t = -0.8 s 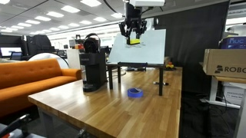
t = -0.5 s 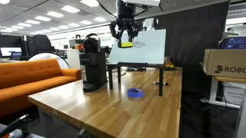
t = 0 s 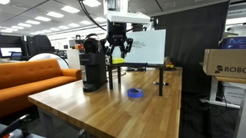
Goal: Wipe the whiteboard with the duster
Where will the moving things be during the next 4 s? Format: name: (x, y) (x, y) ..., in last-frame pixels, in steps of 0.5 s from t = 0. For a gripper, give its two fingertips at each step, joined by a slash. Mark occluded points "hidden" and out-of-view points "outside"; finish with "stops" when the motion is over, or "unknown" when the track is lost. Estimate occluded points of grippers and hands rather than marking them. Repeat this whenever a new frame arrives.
yellow duster: (118, 61) (119, 76) (119, 81) (119, 85) (119, 91) (119, 91) (119, 89) (118, 98) (117, 113)
gripper: (122, 62)/(112, 64) (124, 76)/(114, 79) (125, 82)/(114, 85) (125, 86)/(114, 88) (124, 92)/(114, 95) (130, 90)/(114, 94) (132, 87)/(114, 92) (131, 93)/(113, 97) (133, 101)/(114, 105)

